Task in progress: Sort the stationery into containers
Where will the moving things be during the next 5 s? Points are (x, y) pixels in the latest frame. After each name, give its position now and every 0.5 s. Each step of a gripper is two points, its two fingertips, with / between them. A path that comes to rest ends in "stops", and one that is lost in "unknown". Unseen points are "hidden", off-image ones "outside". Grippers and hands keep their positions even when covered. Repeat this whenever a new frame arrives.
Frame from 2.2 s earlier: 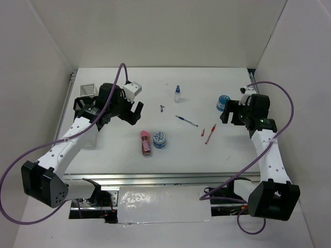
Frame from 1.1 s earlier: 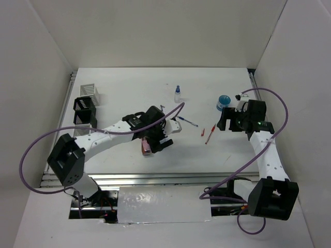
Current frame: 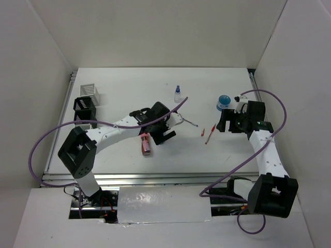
blue jar with patterned lid: hidden (159, 137) (160, 138) (161, 139) (161, 139) (161, 139) (162, 138) (162, 138) (156, 131) (147, 118) (122, 106)
robot's left gripper: (155, 125)/(162, 140) (155, 123)/(163, 136) (157, 125)/(164, 138) (156, 127)/(164, 139) (159, 131)/(166, 144) (159, 129)/(166, 141) (157, 128)/(164, 141) (159, 130)/(166, 142) (159, 131)/(165, 141) (144, 114)/(152, 123) (82, 79)/(96, 83)

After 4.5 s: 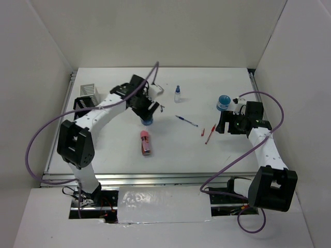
blue jar with patterned lid: (146, 118) (120, 105) (94, 92) (85, 86) (87, 87) (87, 87) (88, 88) (89, 92) (90, 94) (90, 94) hidden
robot's left gripper: (141, 111)/(150, 119) (78, 79)/(92, 82) (73, 85)/(85, 86) (77, 82)/(89, 83) (77, 82)/(89, 84) (79, 82)/(91, 84) (80, 85)/(93, 87) (80, 85)/(93, 87) (79, 80)/(94, 83) (98, 70)/(114, 76) (106, 85)/(121, 89)
robot's right gripper: (216, 129)/(231, 130) (217, 129)/(231, 130) (217, 129)/(231, 130) (217, 130)/(231, 131) (217, 130)/(231, 131) (217, 130)/(231, 131) (217, 130)/(231, 131) (217, 130)/(231, 131) (219, 129)/(233, 130) (233, 108)/(250, 110) (223, 107)/(238, 108)

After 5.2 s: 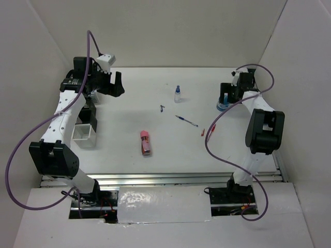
blue jar with white label: (223, 103) (224, 103) (224, 103) (224, 104) (213, 98) (192, 103) (185, 109) (184, 113) (190, 110) (184, 110) (176, 114)
robot's left gripper: (109, 85)/(124, 90) (110, 86)/(124, 91) (111, 87)/(126, 91) (114, 90)/(128, 95) (126, 94)/(137, 101) (153, 107)/(162, 118) (166, 111)/(177, 126) (163, 113)/(172, 124) (159, 108)/(164, 109) (166, 120)/(166, 118) (171, 124)/(168, 128)
robot's right gripper: (220, 101)/(235, 101) (216, 98)/(231, 98) (217, 101)/(231, 101) (219, 103)/(230, 103) (209, 96)/(217, 98) (191, 98)/(192, 103) (183, 107)/(183, 110) (185, 110)/(184, 112) (192, 109)/(191, 108) (185, 111)/(182, 106) (178, 114)/(175, 111)

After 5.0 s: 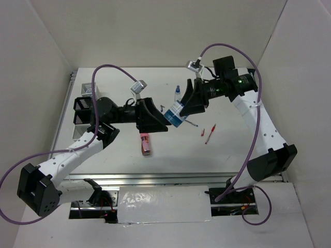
blue jar with white label: (176, 114) (175, 117) (173, 118) (172, 118) (171, 115) (153, 116) (135, 117) (122, 128) (125, 131) stops
robot's left gripper: (171, 123)/(168, 128) (171, 120)/(171, 125) (173, 124)/(173, 129) (173, 125)/(173, 129) (169, 118)/(171, 121) (154, 126)/(160, 126) (129, 112)/(140, 116) (114, 126)/(124, 133) (119, 130)/(128, 137) (124, 123)/(135, 133) (105, 107)/(121, 115)
robot's right gripper: (179, 114)/(176, 110) (177, 117)/(173, 114) (175, 118)/(171, 115) (173, 119)/(170, 117) (177, 113)/(176, 110) (188, 105)/(191, 103) (189, 111)/(193, 108) (189, 113)/(193, 111) (189, 116)/(193, 114) stops

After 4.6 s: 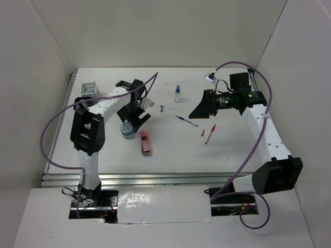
blue jar with white label: (128, 131) (128, 131) (128, 131) (128, 131) (128, 129) (127, 128) (119, 113) (96, 85) (89, 85) stops
robot's left gripper: (124, 122)/(135, 132) (104, 108)/(120, 117) (113, 128)/(126, 135) (118, 126)/(131, 132) (121, 125)/(133, 132) (122, 125)/(132, 131) (118, 111)/(129, 116) (83, 76)/(96, 77) (78, 81)/(90, 81) (79, 83)/(90, 83) (80, 84)/(92, 85)

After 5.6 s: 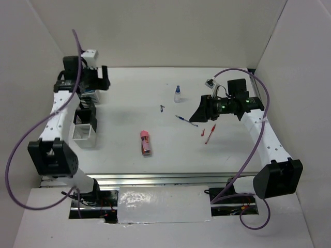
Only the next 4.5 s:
pink-capped marker tube: (146, 143) (146, 143) (146, 143) (146, 143) (137, 132) (82, 100) (73, 102) (78, 96) (80, 99) (82, 101)
robot's left gripper: (93, 82)/(110, 84) (128, 134)/(144, 133) (136, 140)/(151, 139) (141, 141)/(151, 140) (138, 125)/(147, 124) (70, 89)/(81, 86) (64, 93)/(73, 90) (70, 86)/(79, 84) (71, 90)/(80, 88) (72, 92)/(80, 90)

